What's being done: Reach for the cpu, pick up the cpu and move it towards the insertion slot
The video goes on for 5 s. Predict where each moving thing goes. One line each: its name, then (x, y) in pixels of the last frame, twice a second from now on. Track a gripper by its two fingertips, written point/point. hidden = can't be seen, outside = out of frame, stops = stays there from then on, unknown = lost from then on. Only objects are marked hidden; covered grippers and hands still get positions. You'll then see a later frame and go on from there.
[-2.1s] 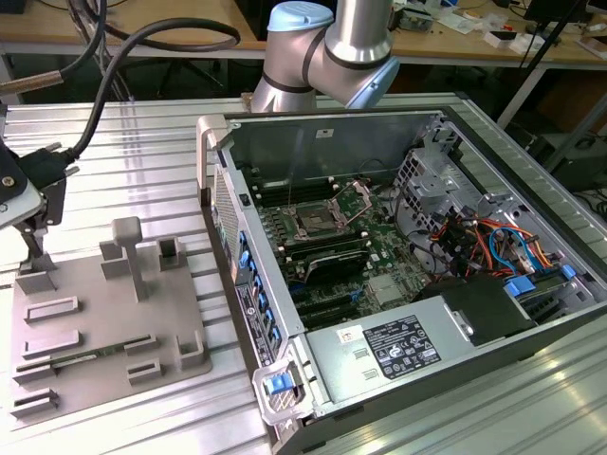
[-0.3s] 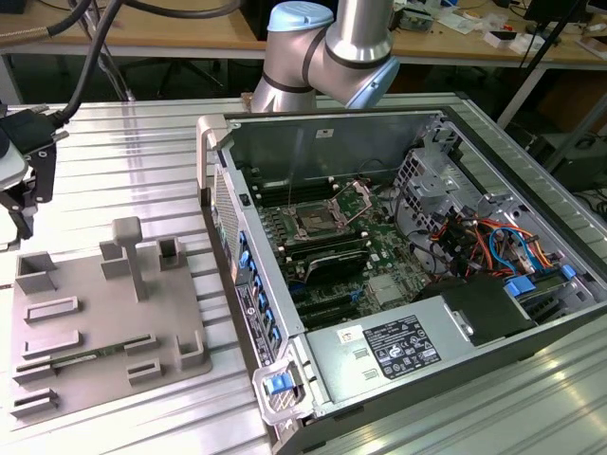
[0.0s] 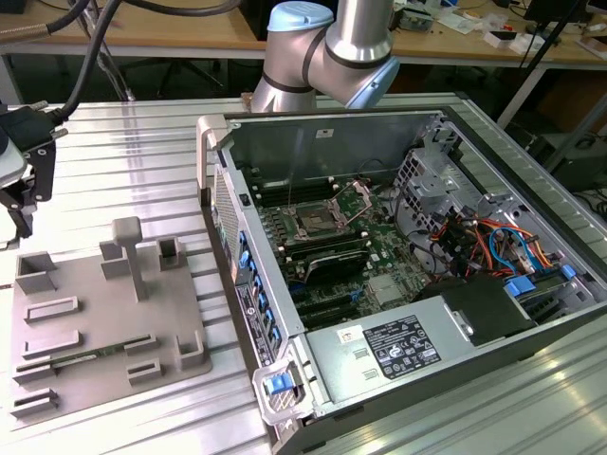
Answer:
square silver CPU: (0, 229) (0, 229) (0, 227) (0, 224) (0, 221) (0, 218) (0, 211) (0, 206) (0, 203) hidden hidden
gripper: (30, 237)/outside (29, 237)/outside (28, 234)/outside (27, 232)/outside (25, 229)/outside (23, 226)/outside (20, 220)/outside (17, 215)/outside (15, 211)/outside (11, 205)/outside (9, 201)/outside

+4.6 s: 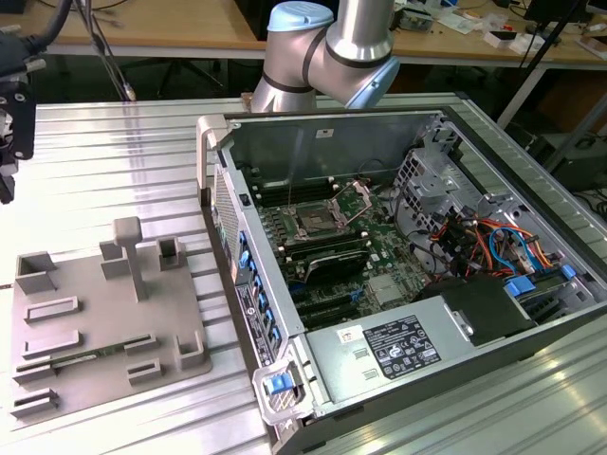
gripper: (11, 204)/outside (8, 200)/outside (5, 195)/outside (3, 191)/outside (3, 190)/outside (2, 189)/outside outside outside outside outside outside

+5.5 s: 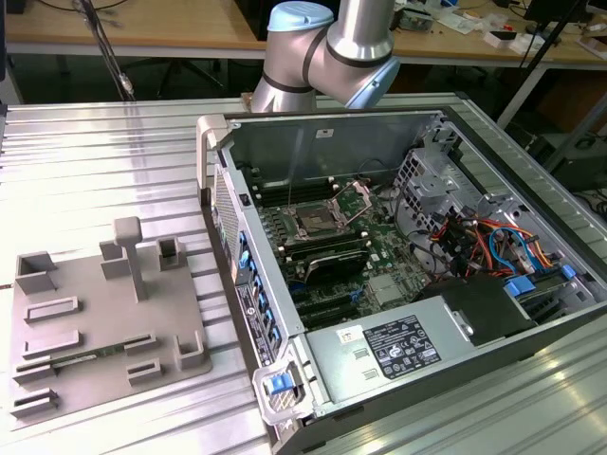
gripper: outside outside outside (5, 147)/outside (15, 147)/outside (20, 147)/outside (22, 147)/outside (24, 147)/outside (25, 147)/outside stops

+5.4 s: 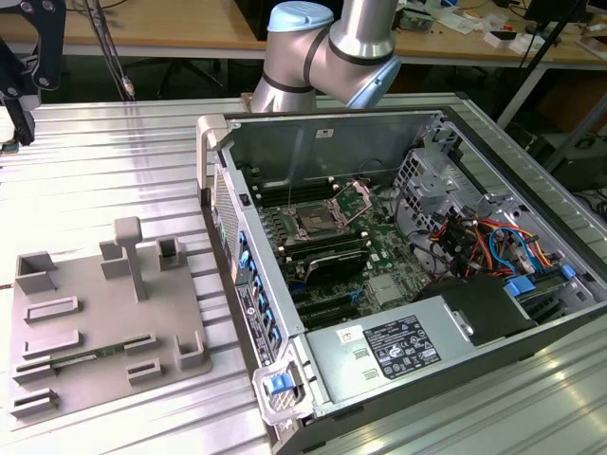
square silver CPU: (0, 132) (0, 132) (0, 131) (0, 131) (0, 131) (9, 131) (21, 130) (32, 130) (44, 130) (47, 130) (49, 130)
gripper: (29, 147)/outside (29, 147)/outside (28, 147)/outside (33, 147)/outside (47, 147)/outside (58, 146)/outside (69, 146)/outside (77, 145)/(5, 151) (85, 145)/(15, 151) (92, 144)/(22, 150) (92, 144)/(22, 150)

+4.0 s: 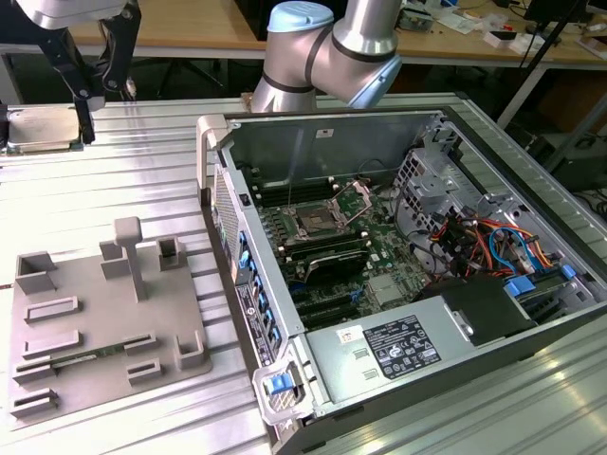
square silver CPU: (44, 130) (47, 130) (49, 130) (49, 130) (55, 130) (68, 132) (82, 135) (103, 136) (129, 136) (158, 136) (177, 137)
gripper: (85, 145)/(15, 151) (92, 144)/(22, 150) (92, 144)/(22, 150) (92, 144)/(23, 150) (96, 144)/(27, 150) (108, 145)/(40, 151) (120, 148)/(55, 154) (134, 149)/(70, 154) (158, 148)/(98, 153) (186, 147)/(129, 152) (202, 148)/(147, 153)

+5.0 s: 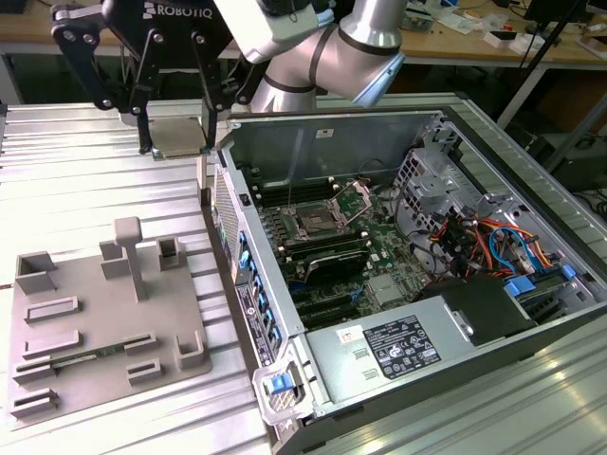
square silver CPU: (177, 137) (193, 138) (211, 138) (230, 139) (251, 139) (282, 139) (298, 139) (314, 140) (327, 141) (337, 141) (345, 141)
gripper: (202, 148)/(147, 153) (217, 148)/(165, 153) (231, 148)/(181, 153) (248, 149)/(199, 154) (271, 148)/(225, 153) (295, 148)/(252, 152) (312, 148)/(271, 152) (327, 147)/(288, 151) (338, 147)/(300, 151) (349, 148)/(313, 152) (355, 148)/(320, 151)

